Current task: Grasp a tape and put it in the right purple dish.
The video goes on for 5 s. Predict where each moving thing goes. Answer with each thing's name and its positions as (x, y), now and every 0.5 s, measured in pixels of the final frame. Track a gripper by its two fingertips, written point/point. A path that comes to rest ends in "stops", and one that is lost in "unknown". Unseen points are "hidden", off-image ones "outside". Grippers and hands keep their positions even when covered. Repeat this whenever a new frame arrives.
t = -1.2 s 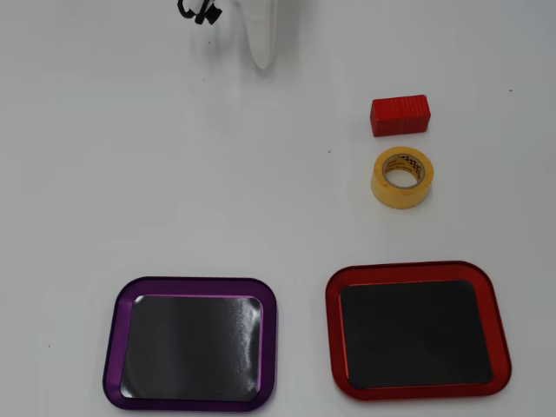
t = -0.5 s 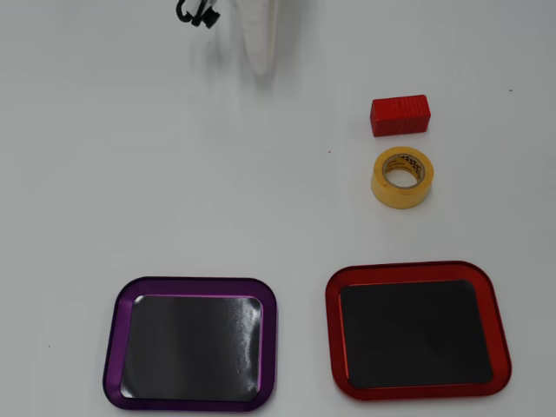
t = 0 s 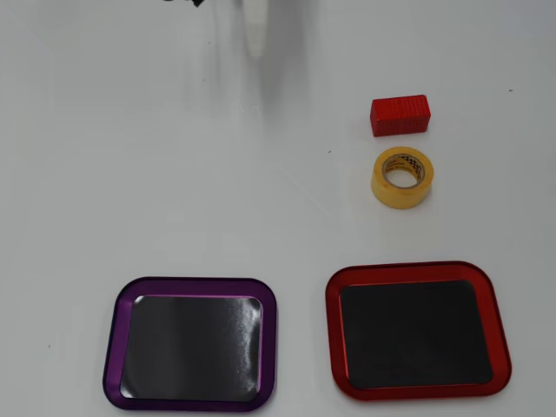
yellow tape roll: (402, 177) (402, 177) (401, 175) (399, 171) (396, 167) (384, 97) (292, 97) (214, 175) (180, 259) (157, 328) (149, 363)
white robot gripper: (255, 57)/(258, 55) (343, 107)/(326, 80) (394, 141)/(370, 103) (392, 152)/(375, 122) (390, 162)/(381, 142) (378, 91)/(372, 83) (290, 87)/(283, 84) (213, 162)/(210, 156) (179, 242)/(181, 230) (171, 233)/(178, 208) (177, 125)/(191, 94)

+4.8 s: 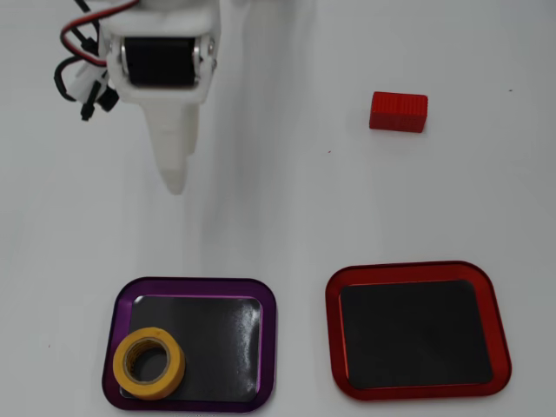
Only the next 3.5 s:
white robot gripper: (175, 193)/(187, 155) (179, 24)/(196, 1) outside (230, 83)/(235, 79) (237, 77)/(242, 73) (242, 71)/(247, 68) stops

